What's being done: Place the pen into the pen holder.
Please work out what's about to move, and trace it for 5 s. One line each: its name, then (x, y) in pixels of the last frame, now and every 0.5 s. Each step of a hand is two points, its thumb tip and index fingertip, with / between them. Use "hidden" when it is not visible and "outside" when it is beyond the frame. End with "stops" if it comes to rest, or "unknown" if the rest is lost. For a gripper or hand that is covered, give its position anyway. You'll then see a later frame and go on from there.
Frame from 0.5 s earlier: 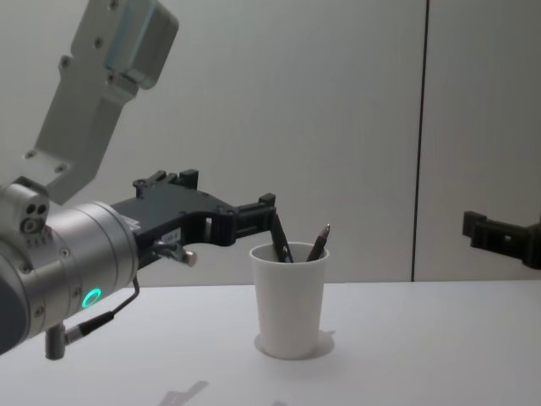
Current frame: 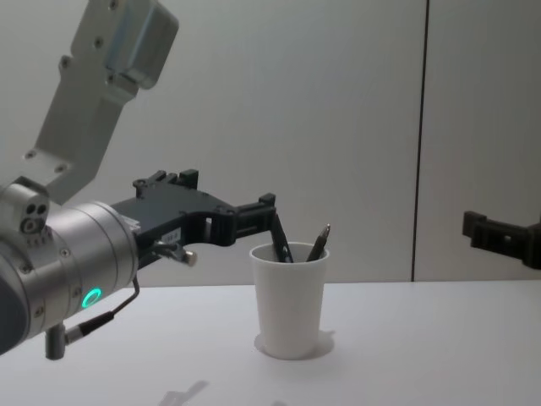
black marker with red end: (290, 276) (278, 234) (267, 192) (255, 151) (159, 273) (81, 370) (76, 370) (78, 370) stops
black ballpoint pen: (302, 282) (302, 282) (302, 282) (303, 282) (302, 282) (305, 276) (351, 264) (479, 316) (478, 342) (477, 358) (477, 358)
human hand: outside outside outside (236, 107)/(245, 98) outside outside (353, 223)/(358, 226) (467, 268)/(456, 277) outside outside outside

